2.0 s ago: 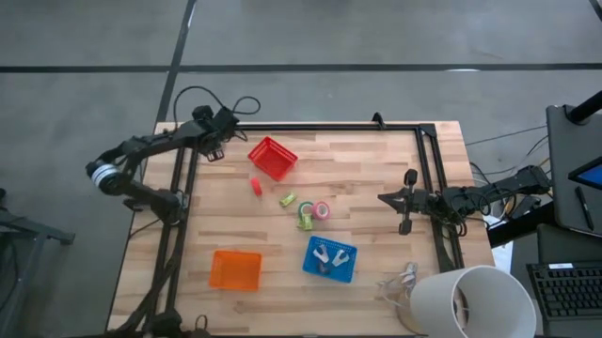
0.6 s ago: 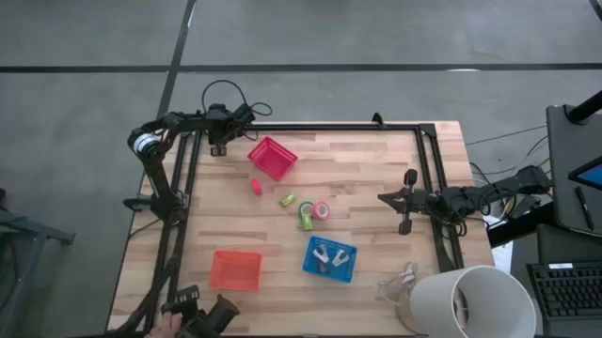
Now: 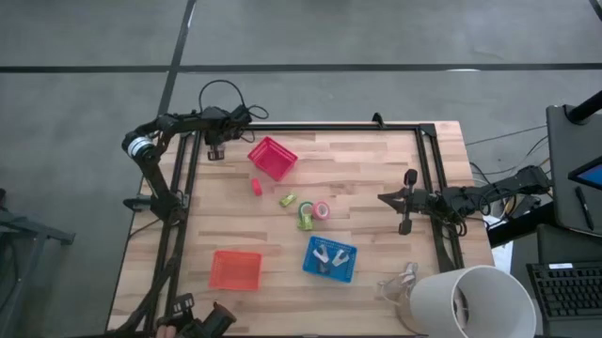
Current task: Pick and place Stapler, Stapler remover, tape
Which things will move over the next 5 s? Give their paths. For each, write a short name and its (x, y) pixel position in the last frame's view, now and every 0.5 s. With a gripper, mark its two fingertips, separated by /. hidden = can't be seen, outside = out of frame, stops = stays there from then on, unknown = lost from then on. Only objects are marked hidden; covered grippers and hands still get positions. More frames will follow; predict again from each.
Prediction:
blue tape roll: hidden hidden hidden (220, 137) hidden hidden hidden (277, 142) (278, 147) (281, 155) (284, 161)
robot's left gripper: (209, 136)/(209, 136) (210, 141)/(210, 141) (226, 134)/(231, 142) (220, 130)/(226, 137) (221, 135)/(228, 142) (225, 140)/(226, 141) (231, 137)/(232, 138) (267, 137)/(268, 138) (280, 149)/(281, 151) (285, 162)/(286, 164) (286, 165)/(288, 167)

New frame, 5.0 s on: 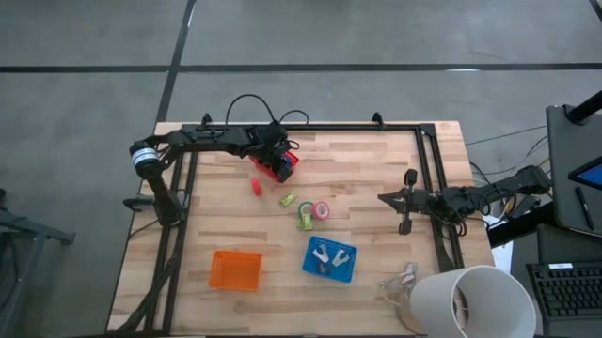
red tape roll: (256, 186) (256, 186) (256, 186) hidden hidden hidden (233, 192) hidden hidden hidden hidden
robot's left gripper: (286, 165)/(288, 167) (286, 162)/(288, 165) (285, 159)/(290, 165) (267, 167)/(273, 174) (264, 179)/(264, 189) (252, 185)/(253, 195) (243, 188)/(245, 198) (238, 195)/(240, 204) (242, 197)/(243, 199) (263, 174)/(263, 176) (279, 159)/(280, 161)

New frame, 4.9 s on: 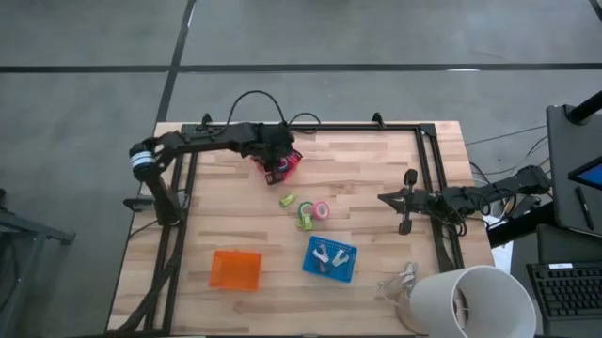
robot's left gripper: (277, 159)/(278, 161) (283, 161)/(285, 165) (283, 162)/(284, 166) (281, 159)/(283, 167) (309, 171)/(310, 180) (328, 198)/(326, 208) (320, 209)/(318, 218) (319, 209)/(318, 215) (318, 199)/(318, 203) (290, 160)/(291, 164) (268, 150)/(269, 153)

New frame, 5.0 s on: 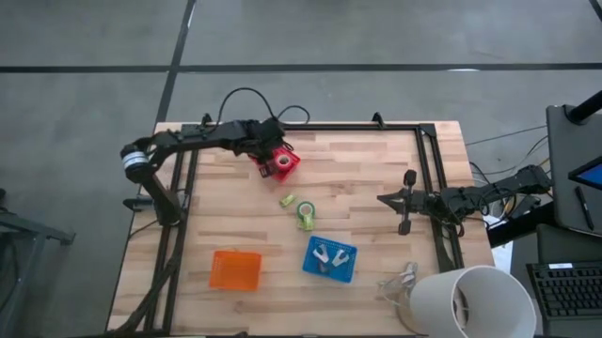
robot's left gripper: (268, 150)/(269, 153) (267, 155)/(268, 158) (270, 153)/(271, 156) (269, 159)/(271, 162) (269, 159)/(271, 164) (271, 153)/(275, 161) (271, 151)/(275, 159) (270, 149)/(274, 158) (294, 163)/(296, 173) (306, 182)/(308, 191) (307, 195)/(308, 204)

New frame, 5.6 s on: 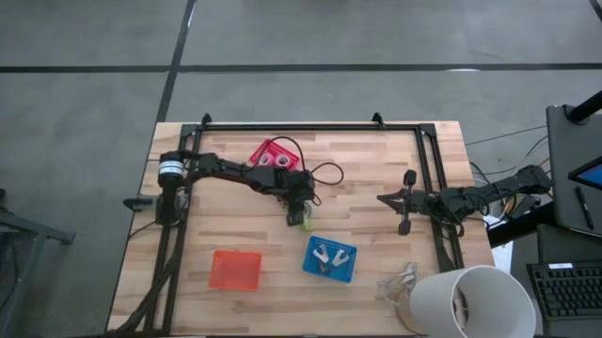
green tape roll: (304, 209) (297, 193) (281, 165) (270, 154) (267, 154) hidden hidden hidden (265, 155) stops
small green stapler: (307, 223) (302, 230) stops
robot's left gripper: (306, 201)/(306, 207) (303, 184)/(303, 187) (269, 144)/(271, 147) (263, 145)/(265, 147) (262, 146)/(265, 149) (280, 158)/(283, 163) (290, 184)/(294, 192) (286, 189)/(294, 199) (288, 194)/(295, 203) (290, 199)/(294, 204) (291, 205)/(294, 210)

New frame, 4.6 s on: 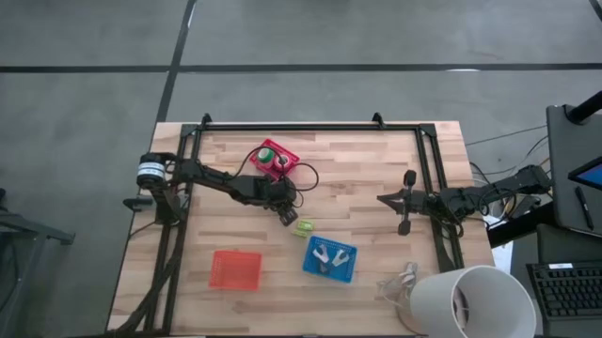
small green stapler: hidden (290, 208) (270, 236) (251, 263) (246, 266) (245, 264) hidden hidden (243, 266) stops
small green stapler: (300, 233) (300, 233) (300, 233) (300, 233) (300, 233) (300, 233) (300, 233) (300, 233) (300, 233) (293, 236) (283, 241)
robot's left gripper: (290, 199)/(293, 204) (290, 208)/(292, 213) (266, 238)/(268, 244) (248, 267)/(249, 274) (241, 266)/(243, 273) (240, 260)/(244, 271) (256, 244)/(260, 257) (284, 215)/(287, 228) (303, 224)/(303, 237) (302, 227)/(303, 237) (299, 231)/(299, 233)

